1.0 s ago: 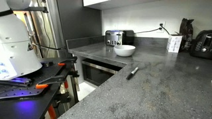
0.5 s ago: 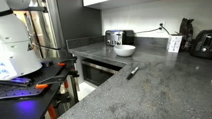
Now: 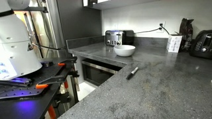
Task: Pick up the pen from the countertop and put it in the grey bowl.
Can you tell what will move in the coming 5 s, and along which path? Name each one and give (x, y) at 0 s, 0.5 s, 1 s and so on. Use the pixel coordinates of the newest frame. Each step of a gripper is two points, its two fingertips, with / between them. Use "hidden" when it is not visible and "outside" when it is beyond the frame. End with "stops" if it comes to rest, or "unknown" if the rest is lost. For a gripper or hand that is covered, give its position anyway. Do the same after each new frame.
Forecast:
black and white marker pen: (132, 73) (132, 73) (132, 73) (132, 73) (132, 73) (132, 73) (136, 75) (134, 63) (128, 48) (122, 44) (120, 43)
gripper: (95, 3)/(91, 7) (117, 35)/(105, 34) (133, 53)/(119, 50) (140, 61)/(124, 57) (144, 69)/(128, 64) (144, 73)/(133, 70) (140, 73)/(138, 72) (138, 62)/(136, 61) (131, 47)/(130, 47) (124, 43)/(122, 42) (123, 40)/(121, 40)

